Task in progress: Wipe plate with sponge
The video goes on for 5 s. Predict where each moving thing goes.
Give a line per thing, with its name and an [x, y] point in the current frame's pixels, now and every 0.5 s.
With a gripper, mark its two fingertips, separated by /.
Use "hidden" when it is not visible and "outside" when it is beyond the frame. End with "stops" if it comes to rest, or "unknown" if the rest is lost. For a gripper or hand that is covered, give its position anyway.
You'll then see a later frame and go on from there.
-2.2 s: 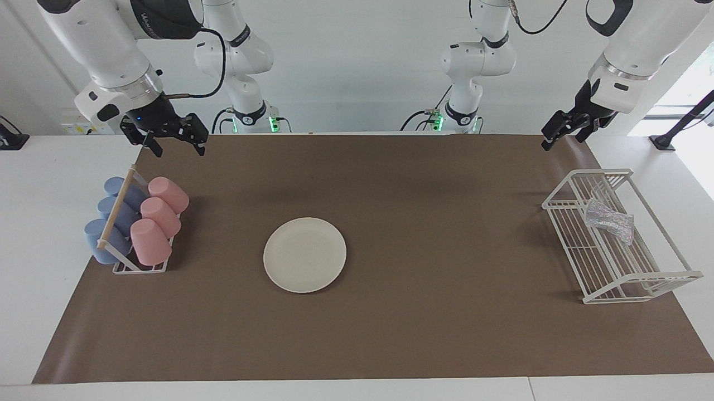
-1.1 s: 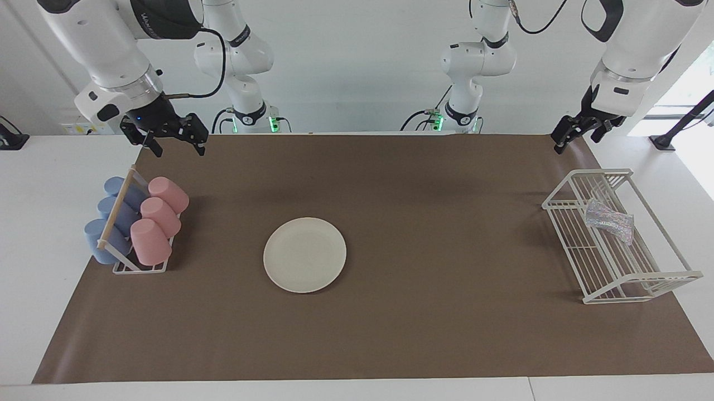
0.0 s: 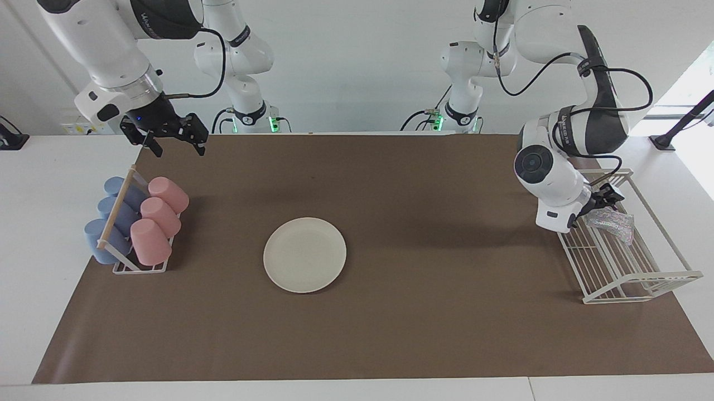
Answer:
silver mesh sponge: [609, 221] [609, 221] [611, 223] [616, 223] [622, 221] [597, 198] [548, 184] [504, 172] [454, 150] [419, 135] [406, 128]
robot's left gripper: [577, 223]/[613, 206] [579, 228]/[614, 211] [592, 221]/[603, 216] [597, 219]/[599, 218] [606, 214]/[608, 213] [589, 183]/[591, 182] [547, 173]/[548, 172] [514, 161]/[514, 161] [464, 136]/[464, 137] [431, 123]/[431, 124] [419, 117]/[419, 118]
robot's right gripper: [162, 154]/[201, 153] [162, 154]/[201, 153] [162, 154]/[201, 153] [162, 152]/[201, 155] [170, 145]/[198, 161] [170, 142]/[197, 159] [197, 135]/[209, 161] [248, 119]/[255, 146] [294, 111]/[300, 137] [325, 108]/[328, 132] [376, 101]/[380, 123]

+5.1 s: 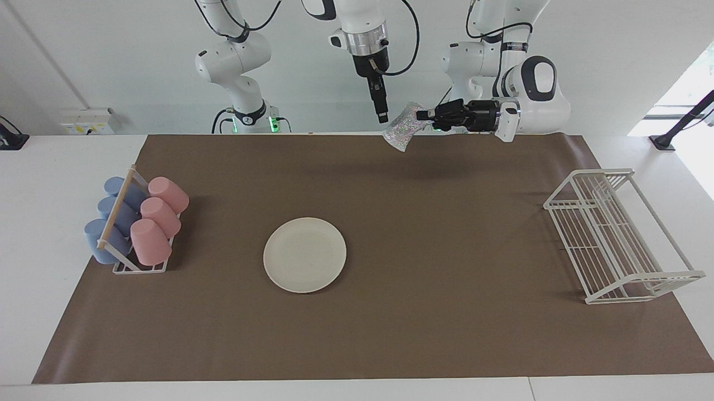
silver mesh sponge: [405, 127] [401, 123] [400, 121] [400, 121] [400, 122] [387, 133] [322, 207] [318, 236] [314, 240] [310, 241] [302, 244]
robot's left gripper: [419, 116]/[418, 117] [415, 113]/[415, 113] [415, 111]/[414, 112] [415, 111]/[415, 112] [415, 111]/[414, 113] [423, 102]/[418, 117] [428, 100]/[426, 117] [454, 89]/[456, 108] [468, 103]/[477, 121] [490, 135]/[510, 147] [517, 158]/[547, 163]
robot's right gripper: [380, 101]/[384, 122] [389, 105]/[394, 124] [397, 110]/[401, 128] [399, 124]/[403, 135] [400, 130]/[401, 132] [386, 138]/[387, 140] [313, 216]/[315, 218] [315, 245]/[317, 246] [285, 256]/[286, 257] [315, 245]/[316, 247] [290, 254]/[292, 256]

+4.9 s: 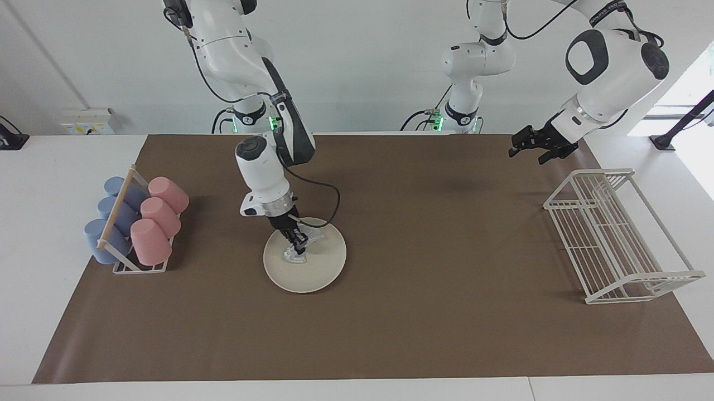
silver mesh sponge: [302, 244] [302, 244] [321, 233] [319, 192] [325, 150] [346, 136] [365, 142] stops
robot's left gripper: [512, 155]/[540, 161] [527, 165]/[557, 168] [528, 166]/[558, 169] [528, 166]/[558, 169] [527, 166]/[558, 169] [527, 166]/[558, 169] [520, 168]/[548, 169] [482, 155]/[492, 165] [417, 134]/[420, 149] [375, 128]/[381, 142] [372, 134]/[375, 139]
robot's right gripper: [298, 252]/[300, 253] [298, 252]/[300, 253] [317, 242]/[319, 244] [316, 203]/[318, 206] [311, 146]/[312, 148] [335, 143]/[336, 145] [368, 148]/[369, 151] [363, 151]/[363, 153] stops

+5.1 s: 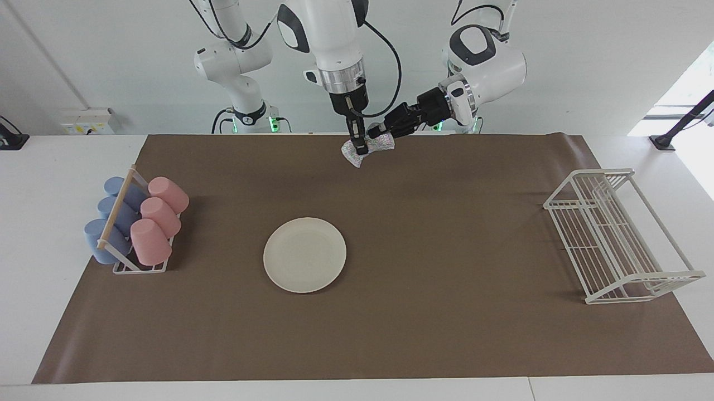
silver mesh sponge: [368, 145] [368, 147] [378, 152] [426, 163] [464, 166] [513, 170] [570, 170] [623, 177] [634, 201] [617, 211] [607, 217]
robot's left gripper: [372, 134]/[374, 138] [373, 136]/[374, 136] [384, 142]/[385, 142] [431, 154]/[431, 154] [469, 157]/[469, 157] [508, 160]/[510, 160] [557, 153]/[559, 153] [624, 161]/[627, 160] [634, 199]/[637, 198] [600, 208]/[602, 207] [595, 212]/[604, 208]
robot's right gripper: [363, 151]/[363, 154] [362, 145]/[363, 155] [324, 137]/[339, 158] [248, 150]/[279, 162] [194, 159]/[231, 161] [162, 150]/[202, 149] [162, 152]/[203, 148] [153, 153]/[194, 150] stops

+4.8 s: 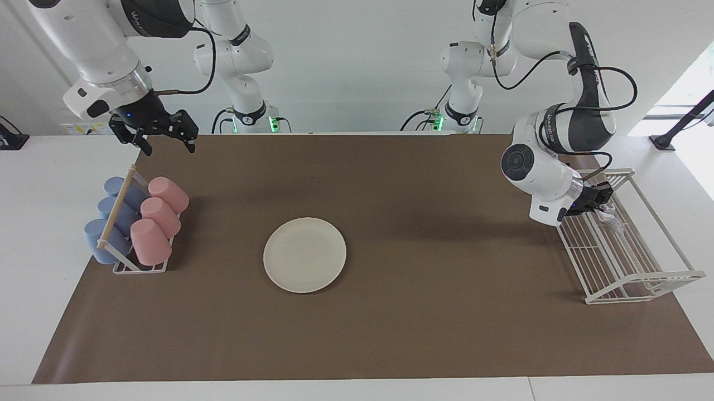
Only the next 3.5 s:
robot's left gripper: [599, 209]/[601, 208] [585, 215]/[610, 204] [576, 218]/[611, 202] [578, 211]/[614, 191] [574, 174]/[608, 157] [545, 142]/[576, 132] [541, 151]/[573, 143] unknown

